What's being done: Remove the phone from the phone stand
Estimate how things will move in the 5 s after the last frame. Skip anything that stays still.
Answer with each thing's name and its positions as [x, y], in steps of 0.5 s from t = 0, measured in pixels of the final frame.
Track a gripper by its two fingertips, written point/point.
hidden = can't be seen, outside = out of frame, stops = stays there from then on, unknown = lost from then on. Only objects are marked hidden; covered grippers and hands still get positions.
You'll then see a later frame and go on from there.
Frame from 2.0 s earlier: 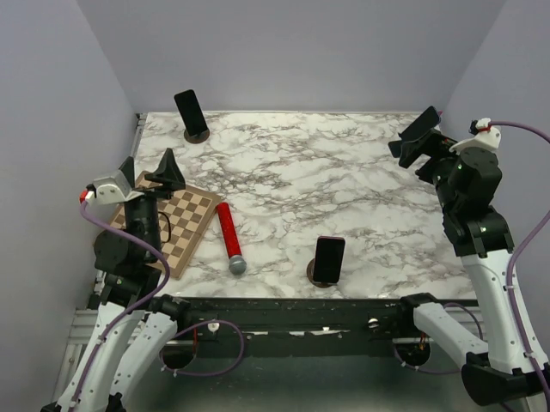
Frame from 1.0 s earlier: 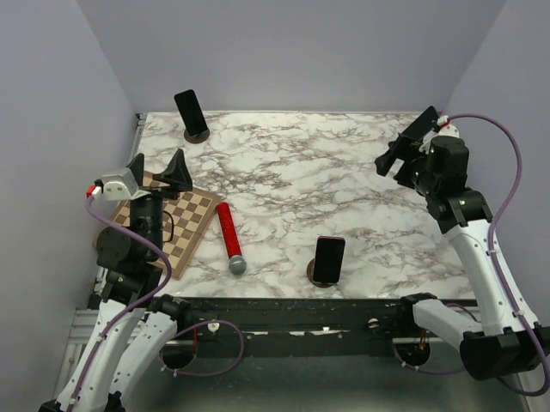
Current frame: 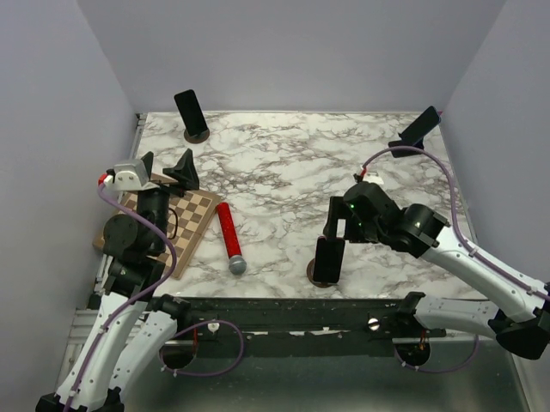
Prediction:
black phone with pink edge: [328, 260] [328, 260] [328, 260] [328, 260] [328, 260] [329, 255] [330, 228] [332, 185] [306, 178] [300, 182] [299, 181]
robot's left gripper: [153, 151]/[190, 149] [155, 151]/[191, 148] [156, 151]/[192, 148] [156, 151]/[193, 149] [157, 151]/[193, 149] [157, 151]/[193, 149] [158, 151]/[194, 149] [160, 151]/[196, 149] [173, 149]/[207, 150] [177, 149]/[211, 150] [181, 150]/[214, 151]
robot's right gripper: [325, 230]/[356, 231] [318, 258]/[351, 258] [316, 261]/[348, 263] [316, 256]/[346, 259] [315, 255]/[344, 258] [315, 253]/[342, 255] [318, 229]/[346, 231] [319, 181]/[348, 183] [292, 174]/[315, 173] [288, 179]/[309, 180] [287, 177]/[308, 179]

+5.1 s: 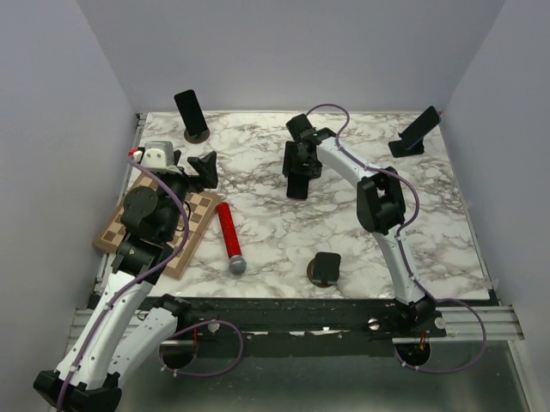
robot's left gripper: [181, 150]/[214, 151] [186, 151]/[218, 153] [186, 151]/[218, 152] [185, 151]/[218, 152] [186, 151]/[218, 153] [192, 152]/[223, 154] [193, 152]/[224, 154] [195, 152]/[226, 154] stops
robot's right gripper: [287, 177]/[308, 179] [285, 175]/[309, 178] [288, 155]/[314, 159] [348, 116]/[372, 131] [393, 117]/[411, 138] [407, 125]/[420, 147] [409, 126]/[421, 147] [412, 120]/[424, 142] [414, 121]/[426, 141] [415, 118]/[429, 138] [419, 119]/[431, 137]

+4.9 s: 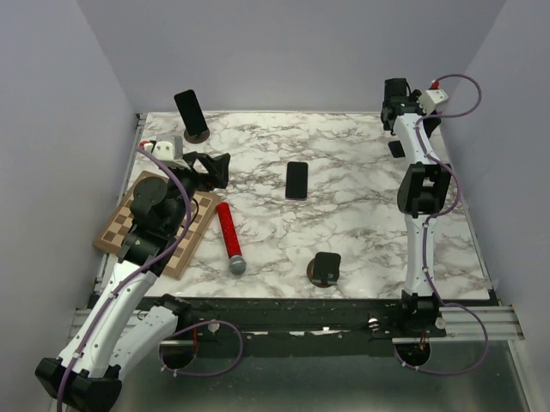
black phone with blue edge: [420, 125] [422, 124] [424, 120] [431, 108] [421, 106] [381, 116] [346, 143] [328, 173] [320, 183] stops
robot's right gripper: [417, 118]/[430, 137] [422, 119]/[432, 135] [422, 118]/[434, 132] [433, 101]/[446, 117] [420, 95]/[436, 111] [382, 99]/[403, 110] [333, 131]/[354, 136] [319, 166]/[338, 169] [310, 179]/[329, 181] stops

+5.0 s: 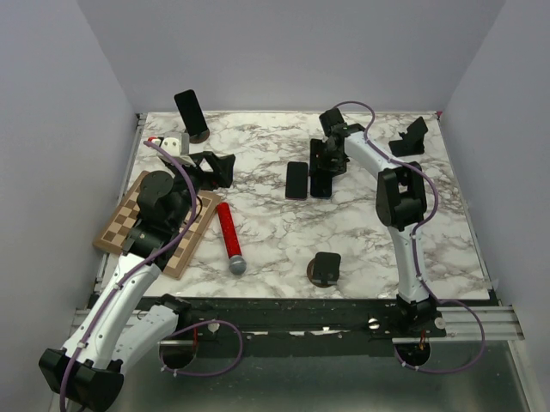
robot's left gripper: [203, 153]/[233, 154] [203, 153]/[233, 154] [204, 153]/[233, 154] [205, 153]/[235, 154] [193, 150]/[223, 144] [181, 132]/[206, 122] [168, 120]/[192, 110] [170, 109]/[194, 99] [172, 102]/[195, 92] [174, 101]/[196, 89] [175, 109]/[196, 97]
robot's right gripper: [311, 176]/[330, 177] [311, 177]/[330, 179] [308, 176]/[331, 178] [312, 180]/[338, 180] [325, 193]/[352, 195] [338, 191]/[364, 193] [340, 192]/[366, 194] [333, 192]/[359, 195] [330, 191]/[356, 194] [328, 189]/[354, 192] [325, 190]/[351, 193]

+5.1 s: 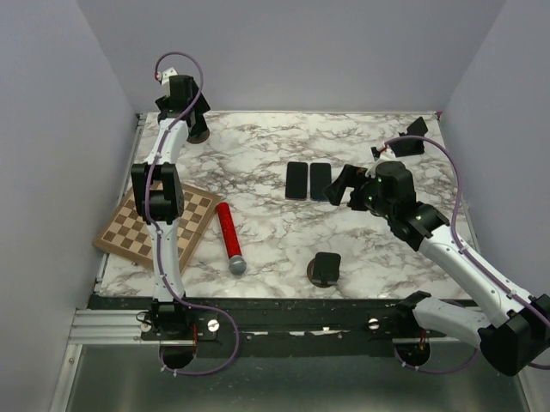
robot's left gripper: [176, 118]/[198, 106] [169, 112]/[189, 103] [173, 111]/[185, 102] [175, 112]/[183, 98] [180, 120]/[186, 106] [189, 121]/[193, 106] [198, 129]/[202, 114] [201, 130]/[206, 117] [188, 119]/[198, 106] [179, 105]/[189, 97] [180, 102]/[187, 98]
robot's right gripper: [325, 190]/[350, 193] [321, 191]/[346, 194] [317, 192]/[340, 196] [314, 191]/[337, 196] stops

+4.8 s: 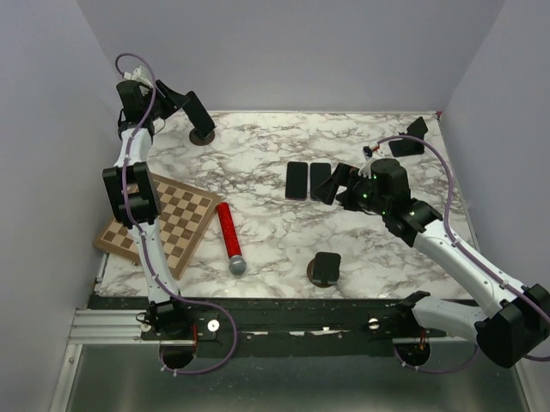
black phone: [198, 114] [198, 114] [198, 112] [198, 109] [205, 103] [246, 160] [266, 172] [266, 177] [271, 176] stops
robot's left gripper: [180, 102]/[187, 97] [181, 103]/[186, 99] [184, 102]/[185, 101] [184, 100]/[184, 100] [194, 89]/[194, 89] [241, 144]/[241, 144] [263, 156]/[263, 156] [263, 161]/[263, 161] [267, 160]/[267, 160] [267, 160]/[271, 158] [265, 162]/[275, 156]
robot's right gripper: [313, 192]/[335, 196] [313, 192]/[335, 196] [313, 192]/[335, 196] [314, 191]/[336, 196] [317, 190]/[339, 194] [323, 189]/[345, 190] [327, 190]/[348, 191] stops

